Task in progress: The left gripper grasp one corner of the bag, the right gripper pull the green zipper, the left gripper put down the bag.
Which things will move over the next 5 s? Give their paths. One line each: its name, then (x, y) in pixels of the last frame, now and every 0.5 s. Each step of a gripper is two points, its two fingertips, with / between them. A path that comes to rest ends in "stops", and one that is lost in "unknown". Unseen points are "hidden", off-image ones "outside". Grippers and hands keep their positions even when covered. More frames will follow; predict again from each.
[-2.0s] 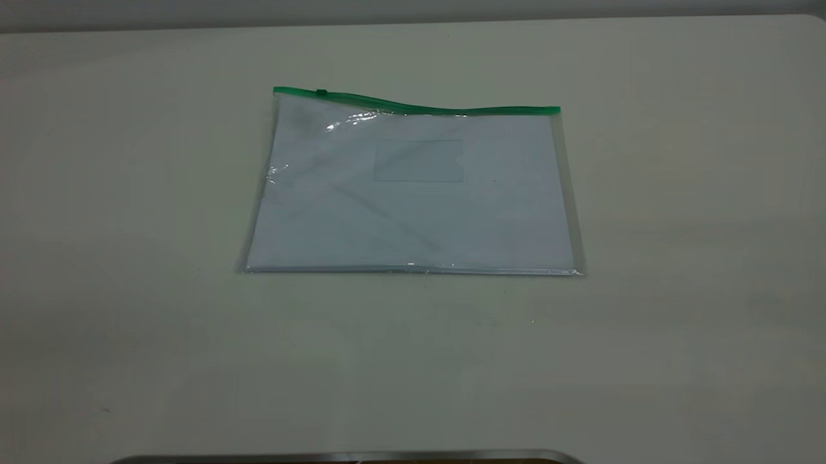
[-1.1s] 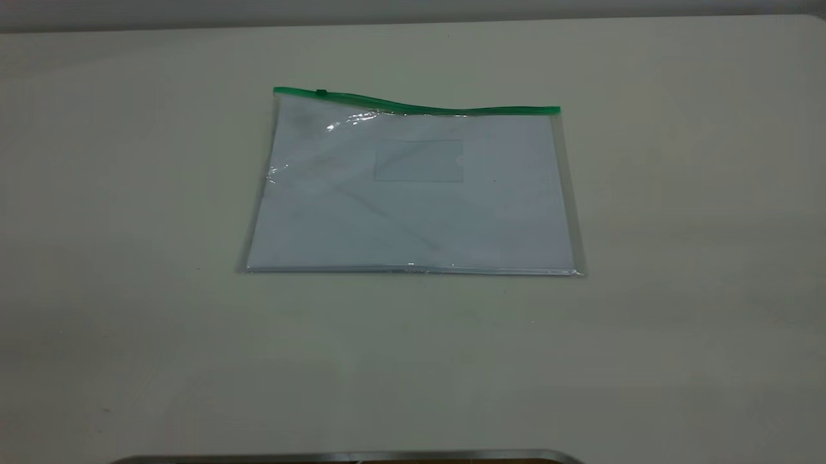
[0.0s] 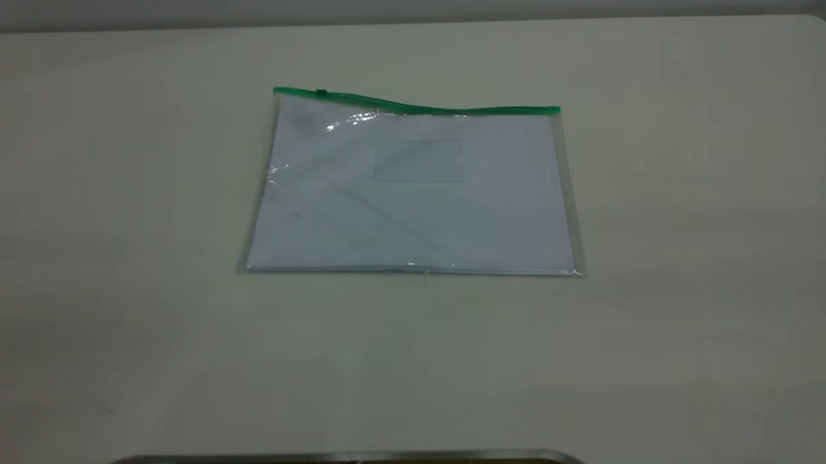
clear document bag with green zipper: (414, 188) (414, 188) (414, 188) (414, 188) (414, 188) (414, 188) (415, 187) (419, 185) (423, 179) (427, 180) (434, 183)
robot's left gripper: outside outside outside/(44, 15) (171, 65)/(209, 54) (247, 107)/(275, 94) (289, 127)/(313, 114) (307, 123)/(310, 122) (322, 109)/(323, 110) (331, 97)/(332, 99) (337, 97)/(338, 99) (344, 99)/(345, 101)
robot's right gripper: outside outside outside outside/(571, 4) outside/(542, 10) (508, 24)/(541, 35) (489, 39)/(517, 47) (426, 24)/(445, 29) (369, 36)/(389, 34) (358, 54)/(379, 51) (349, 60)/(367, 57)

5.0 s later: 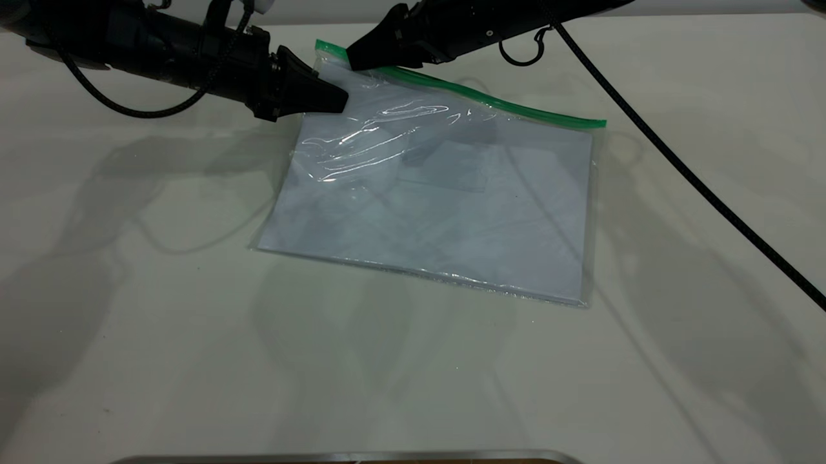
clear document bag with green zipper: (434, 183) (434, 183) (434, 183) (421, 172) (407, 166) (401, 158) (403, 154) (404, 149) (409, 157) (417, 177) (419, 181)
robot's left gripper: (344, 99)/(345, 101) (344, 99)/(345, 101) (341, 97)/(342, 99) (330, 79)/(331, 81) (320, 72)/(321, 74) (317, 65)/(317, 66) (315, 64)/(316, 65) (313, 63)/(313, 64) (312, 66)/(313, 68) (299, 112)/(309, 115) outside
robot's right gripper: (349, 60)/(367, 57) (358, 64)/(364, 62) (361, 64)/(363, 64) (369, 55)/(370, 54) (380, 61)/(381, 60) (427, 64)/(429, 64) (485, 80)/(487, 79) (552, 83)/(554, 82) (555, 80)/(559, 78) outside outside

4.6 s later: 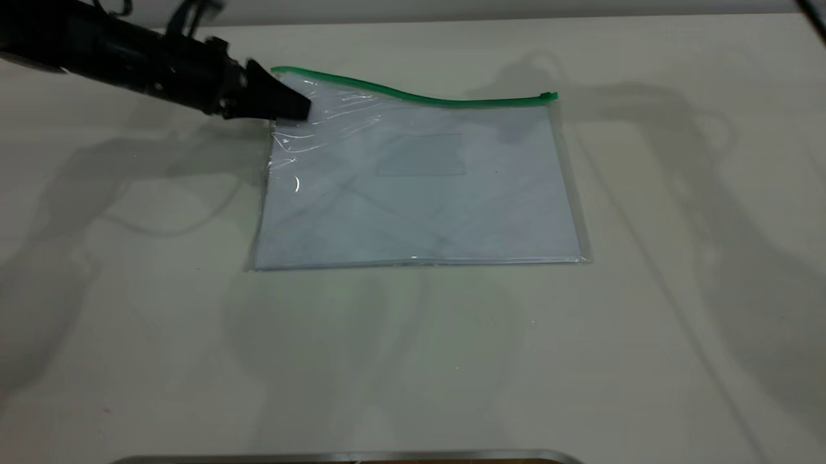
robot's left gripper: (294, 109)/(306, 107) outside outside outside outside outside outside outside outside outside outside

